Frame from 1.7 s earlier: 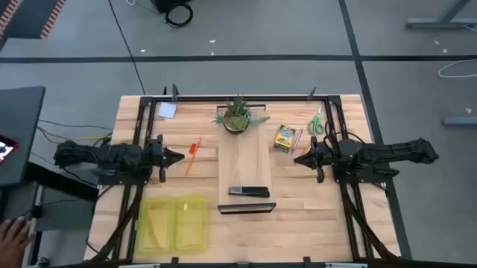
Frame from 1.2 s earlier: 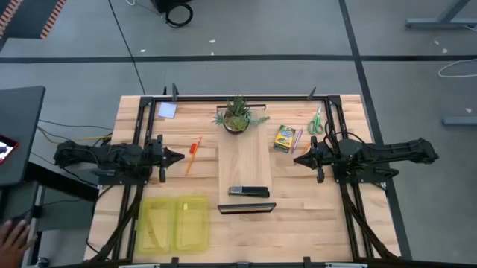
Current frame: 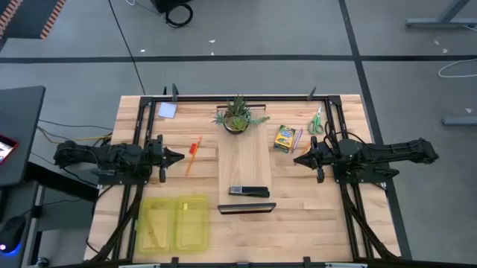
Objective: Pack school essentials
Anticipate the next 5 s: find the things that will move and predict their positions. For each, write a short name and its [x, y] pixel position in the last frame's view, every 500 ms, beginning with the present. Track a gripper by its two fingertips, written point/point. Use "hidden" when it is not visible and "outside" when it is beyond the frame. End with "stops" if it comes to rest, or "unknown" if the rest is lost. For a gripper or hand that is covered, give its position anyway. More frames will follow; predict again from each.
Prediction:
robot's right gripper: [294, 160]/[294, 160] [294, 160]/[294, 160] [294, 160]/[294, 160] [293, 155]/[293, 155] [294, 149]/[294, 148] [302, 150]/[302, 150] [301, 154]/[306, 153] [302, 148]/[308, 148] [298, 139]/[304, 138] stops

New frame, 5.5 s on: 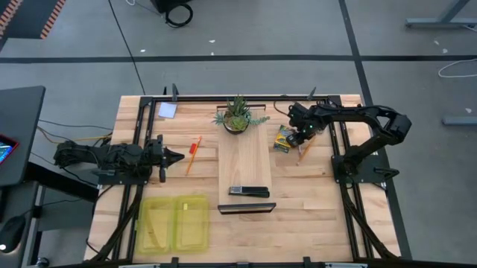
purple pen: [298, 144] [300, 144] [300, 144] [300, 144] [300, 144] [298, 142] [295, 140] [286, 137] [274, 132] [262, 127] [247, 129]
robot's left gripper: [184, 156]/[184, 157] [184, 156]/[184, 157] [184, 156]/[184, 157] [184, 156]/[184, 157] [184, 156]/[184, 157] [184, 156]/[184, 157] [184, 156]/[184, 157] [184, 151]/[184, 152] [184, 141]/[183, 141] [196, 141]/[195, 143] [210, 140]/[212, 144]
robot's right gripper: [296, 143]/[300, 140] [297, 144]/[300, 142] [298, 143]/[299, 142] [296, 141]/[297, 140] [297, 139]/[298, 138] [294, 138]/[296, 137] [292, 139]/[293, 139] [283, 135]/[284, 134] [271, 131]/[272, 130] [259, 124]/[259, 123] [243, 127]/[244, 126]

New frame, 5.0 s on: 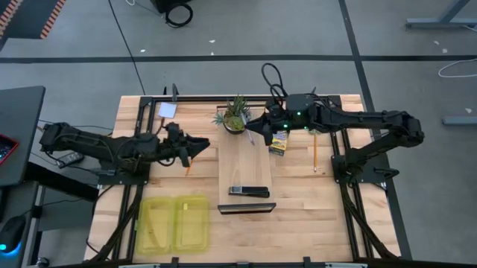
purple pen: [247, 129] [241, 127] [240, 128] [240, 128] [239, 128] [239, 129] [235, 129] [220, 153] [204, 178] [192, 202] [189, 219]
robot's left gripper: [209, 140]/[211, 143] [225, 141]/[227, 146] [237, 138]/[241, 146] [242, 138]/[245, 145] [245, 139]/[247, 143] [245, 140]/[246, 141] [241, 143]/[241, 144] [225, 159]/[226, 160] [207, 188]/[208, 189] [187, 218]/[189, 218] [185, 236]/[187, 236]
robot's right gripper: [244, 127]/[245, 126] [238, 124]/[239, 122] [237, 128]/[237, 127] [237, 126]/[238, 125] [237, 128]/[238, 126] [237, 130]/[238, 127] [249, 127]/[250, 119] [270, 117]/[273, 110] [274, 119]/[278, 111] stops

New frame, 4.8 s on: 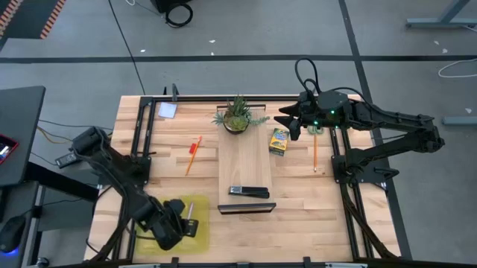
robot's left gripper: [186, 232]/[188, 232] [185, 234]/[188, 234] [181, 234]/[191, 235] [173, 196]/[182, 198] [180, 168]/[186, 172] [184, 146]/[189, 150] [188, 152]/[193, 155] [188, 152]/[196, 157] [189, 153]/[196, 156] [188, 155]/[195, 159] [190, 159]/[193, 160]

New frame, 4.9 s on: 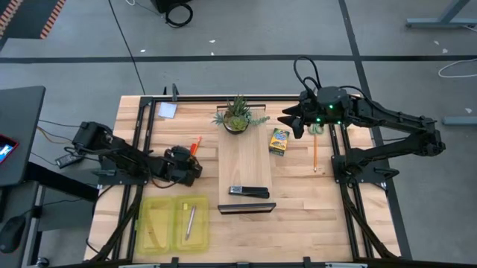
orange pencil: [193, 156] [195, 157] [194, 159] [192, 163] [188, 181] [181, 201] [175, 214] [177, 218] [183, 222] [186, 224] [185, 225]
robot's left gripper: [190, 158]/[194, 160] [192, 160]/[192, 161] [193, 163]/[194, 163] [190, 163]/[191, 163] [190, 183]/[191, 183] [179, 203]/[179, 203] [171, 215]/[171, 215] [171, 217]/[172, 217] [179, 220]/[185, 222] [191, 211]/[197, 214] [196, 213]/[201, 215]

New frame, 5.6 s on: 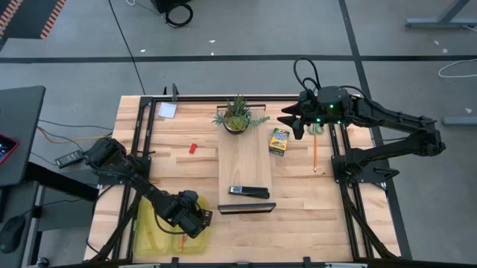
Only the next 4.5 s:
robot's left gripper: [190, 216]/[201, 218] [182, 217]/[193, 221] [182, 219]/[190, 223] [180, 190]/[185, 193] [180, 173]/[184, 175] [180, 156]/[190, 159] [186, 146]/[195, 149] [189, 151]/[197, 153] stops
robot's right gripper: [277, 119]/[282, 111] [277, 119]/[282, 111] [277, 119]/[282, 112] [277, 119]/[281, 111] [278, 119]/[282, 111] [278, 118]/[282, 111] [284, 118]/[290, 111] [290, 133]/[296, 128] [283, 129]/[290, 125] [272, 125]/[278, 121]

